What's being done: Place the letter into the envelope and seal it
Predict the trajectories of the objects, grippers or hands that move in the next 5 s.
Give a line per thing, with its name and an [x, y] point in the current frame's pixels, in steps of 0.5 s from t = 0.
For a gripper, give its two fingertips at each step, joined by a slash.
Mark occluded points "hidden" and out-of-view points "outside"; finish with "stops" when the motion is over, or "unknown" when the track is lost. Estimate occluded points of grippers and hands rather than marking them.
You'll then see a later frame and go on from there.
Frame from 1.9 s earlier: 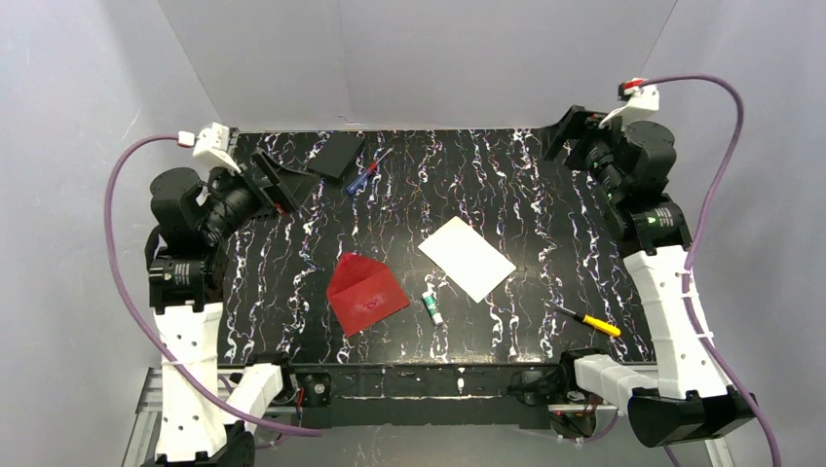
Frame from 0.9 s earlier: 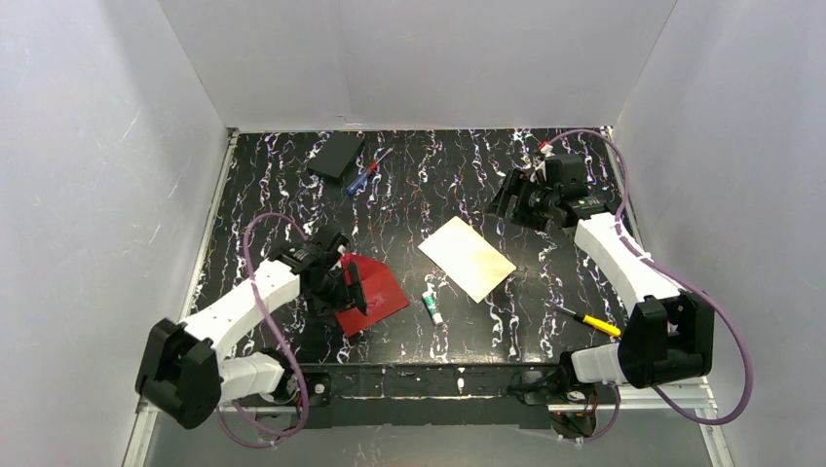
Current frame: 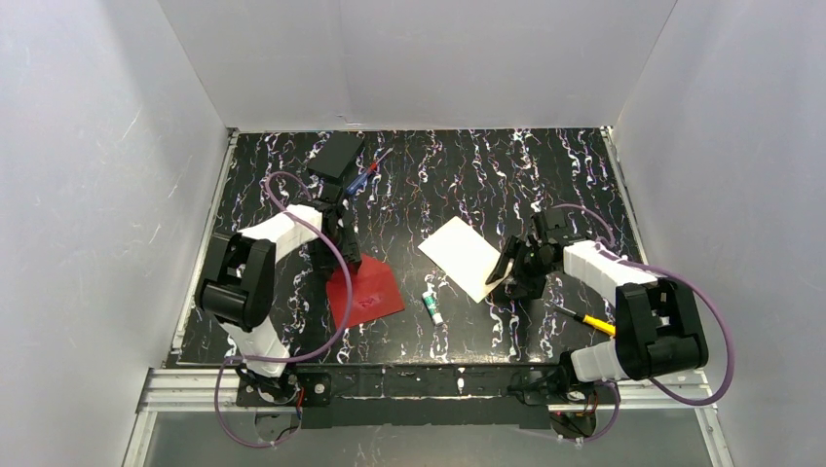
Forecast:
cream paper letter: [466, 259] [462, 255] [461, 251] [462, 248] [455, 247] [450, 245] [450, 244] [449, 241] [457, 220] [471, 146] [470, 79]
robot's left gripper: [333, 278]/[354, 272] [341, 254]/[366, 245] [410, 229]/[428, 222] [436, 240]/[446, 236] [425, 238]/[436, 236] [422, 239]/[432, 237] [422, 239]/[430, 237] [422, 239]/[430, 237] [418, 239]/[431, 236] [389, 165]/[415, 148] [422, 112]/[432, 86]
robot's right gripper: [488, 281]/[511, 296] [482, 264]/[498, 279] [482, 259]/[496, 273] [481, 257]/[495, 271] [481, 249]/[497, 263] [483, 247]/[497, 263] [477, 249]/[486, 263] [474, 235]/[480, 245] [474, 228]/[474, 228] [488, 138]/[488, 138] [504, 80]/[504, 80]

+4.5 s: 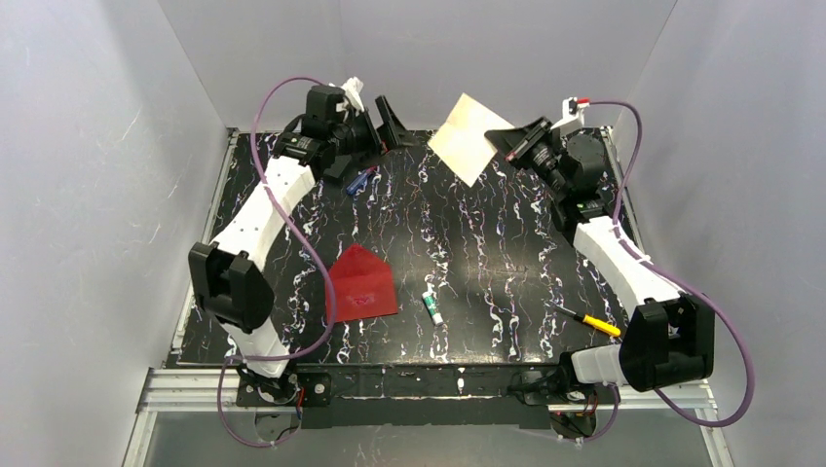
cream paper letter: [471, 139] [470, 74] [454, 75] [440, 87] [436, 113] [431, 116] [428, 117] [416, 136] [404, 158] [409, 178] [425, 204]
robot's left gripper: [392, 158]/[417, 140] [424, 109]/[433, 84] [438, 107]/[438, 102] [423, 106]/[423, 106] [415, 144]/[415, 144] [410, 137]/[410, 137] [409, 130]/[409, 130] [400, 150]/[400, 150] [378, 159]/[378, 159] [397, 167]/[397, 167] [403, 189]/[403, 189]
robot's right gripper: [489, 131]/[489, 131] [503, 79]/[503, 79] [488, 85]/[488, 85] [479, 95]/[491, 111] [462, 91]/[483, 92] [452, 113]/[455, 105] [455, 125]/[461, 112] [454, 82]/[463, 79] [413, 102]/[422, 104] [412, 144]/[428, 138] [430, 186]/[434, 176]

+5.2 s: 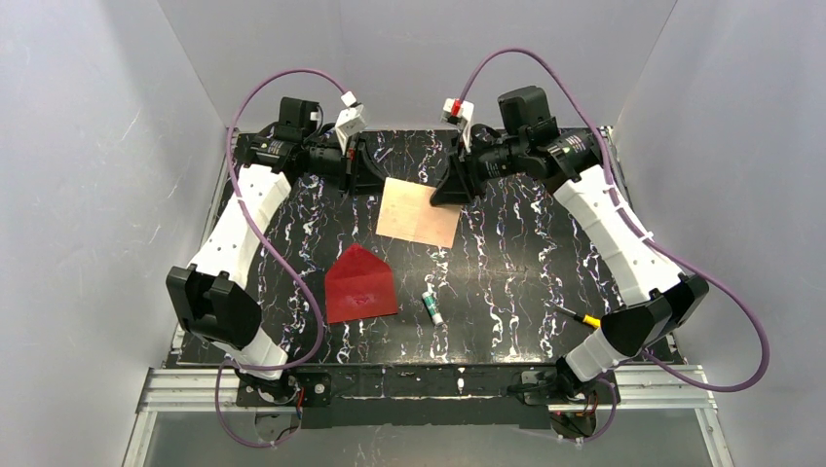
cream paper letter: [419, 213] [418, 211] [440, 182] [427, 178] [421, 187] [419, 189] [416, 188] [416, 168] [418, 141] [419, 125] [418, 124]
robot's left gripper: [398, 191]/[398, 191] [396, 192]/[396, 193] [342, 169]/[369, 186] [396, 169]/[407, 193] [416, 181]/[420, 198] [419, 195]/[419, 195] [420, 190]/[421, 199] [415, 181]/[415, 181] [418, 141]/[418, 141] [420, 125]/[420, 125] [420, 125]/[420, 125]
robot's right gripper: [430, 201]/[433, 193] [431, 205]/[431, 205] [449, 176]/[449, 176] [432, 174]/[432, 174] [418, 180]/[418, 180] [419, 176]/[419, 176] [419, 167]/[419, 167] [420, 162]/[437, 150] [434, 137]/[452, 137] [429, 121]/[433, 122] [427, 117]/[428, 118]

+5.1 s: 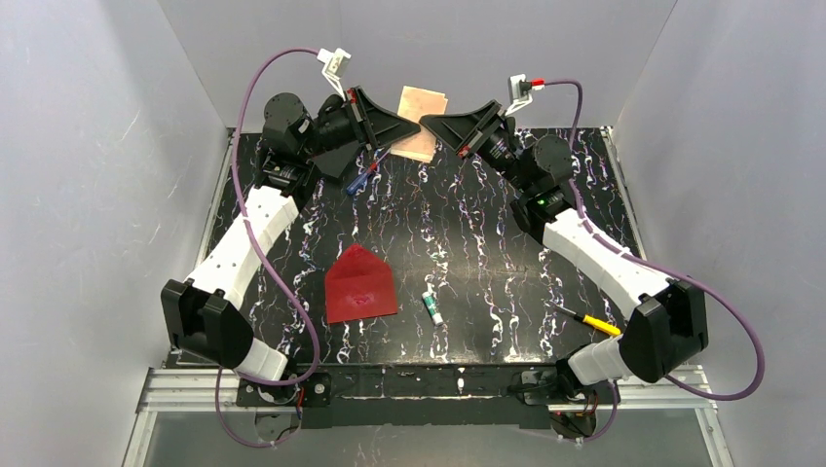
cream paper letter: [418, 124] [428, 157] [426, 191] [418, 209] [418, 207] [413, 205] [404, 207] [394, 210] [390, 221] [393, 234] [400, 237]
red envelope: [360, 286] [360, 286] [360, 286] [361, 286] [361, 280] [363, 263] [368, 247] [375, 245] [380, 245] [384, 246] [391, 245]
robot's left gripper: [420, 126]/[420, 126] [371, 193]/[397, 190] [332, 277]/[357, 270] [342, 335]/[360, 332] [345, 327]/[358, 324] [336, 294]/[347, 290] [329, 272]/[337, 268] [343, 243]/[350, 239] [346, 245]/[356, 238] [352, 247]/[358, 242] [352, 248]/[357, 243]
robot's right gripper: [423, 117]/[423, 117] [431, 143]/[431, 143] [425, 193]/[425, 193] [419, 205]/[419, 205] [417, 199]/[417, 199] [416, 201]/[416, 201] [405, 201]/[405, 201] [384, 191]/[384, 191] [393, 222]/[393, 222] [392, 234]/[392, 234] [402, 231]/[402, 231]

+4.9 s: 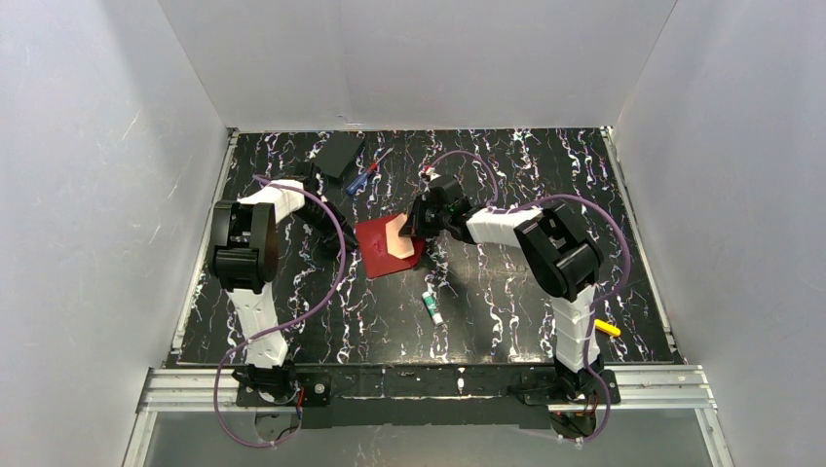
red envelope: [391, 245] [392, 244] [393, 246] [394, 246] [394, 246] [393, 246] [401, 245] [408, 245] stops
robot's left gripper: [352, 248]/[357, 243] [359, 233]/[363, 229] [366, 230]/[367, 228] [365, 231]/[366, 229] [365, 231]/[367, 229] [364, 233]/[371, 224] [356, 240]/[368, 226] [365, 249]/[371, 241] [371, 250]/[378, 243] stops
robot's right gripper: [401, 232]/[401, 232] [403, 230]/[403, 230] [402, 232]/[402, 232] [412, 236]/[412, 236] [403, 236]/[403, 236] [396, 238]/[396, 238] [394, 231]/[410, 235] [399, 229]/[422, 230] [409, 237]/[425, 237] [405, 241]/[415, 241] [399, 239]/[411, 240]

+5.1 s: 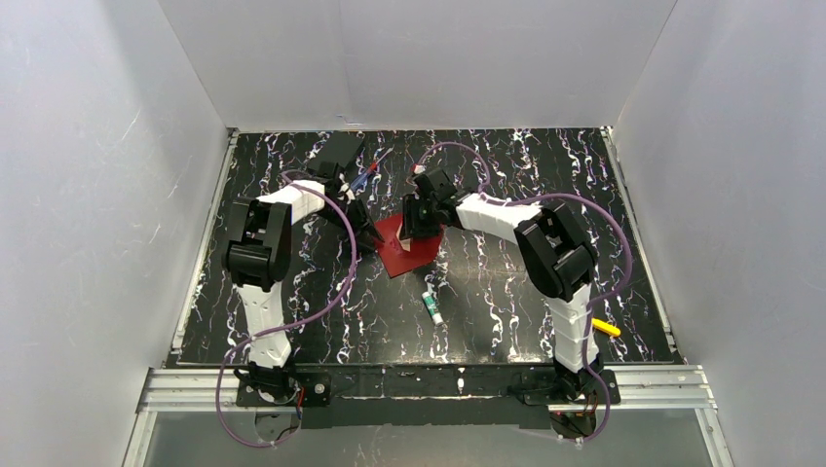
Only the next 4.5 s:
robot's left gripper: [374, 248]/[381, 242] [368, 237]/[377, 229] [373, 235]/[380, 229] [374, 234]/[381, 228] [375, 232]/[382, 227] [377, 233]/[383, 227] [377, 232]/[385, 225] [381, 223]/[391, 212] [341, 218]/[366, 200] [276, 209]/[307, 190]
robot's right gripper: [401, 236]/[415, 236] [407, 226]/[418, 227] [404, 222]/[410, 223] [401, 222]/[403, 222] [399, 219]/[409, 221] [402, 228]/[410, 230] [397, 227]/[406, 229] [399, 223]/[412, 227] [411, 213]/[428, 216] [421, 283]/[446, 273]

